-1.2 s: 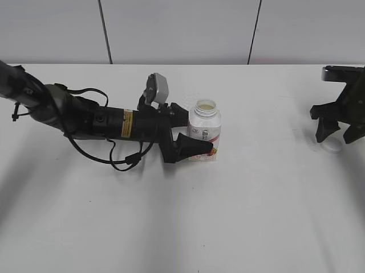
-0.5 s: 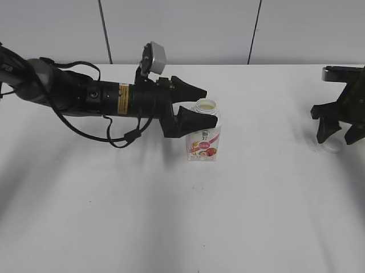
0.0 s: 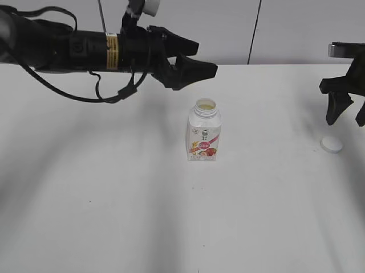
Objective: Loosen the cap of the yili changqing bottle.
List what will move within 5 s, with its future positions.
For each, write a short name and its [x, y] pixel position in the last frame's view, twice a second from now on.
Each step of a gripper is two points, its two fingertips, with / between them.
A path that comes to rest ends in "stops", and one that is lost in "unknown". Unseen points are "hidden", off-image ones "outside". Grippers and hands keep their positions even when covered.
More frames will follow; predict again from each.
robot's left gripper: [204, 52]/[215, 69] [132, 8]/[156, 23] [75, 51]/[106, 54] [56, 59]/[89, 59] [15, 76]/[49, 77] outside/[9, 93] outside outside stops
robot's right gripper: [329, 124]/[355, 125] [330, 96]/[356, 97] [324, 82]/[350, 85] [333, 64]/[359, 67] [361, 64]/outside outside outside outside stops

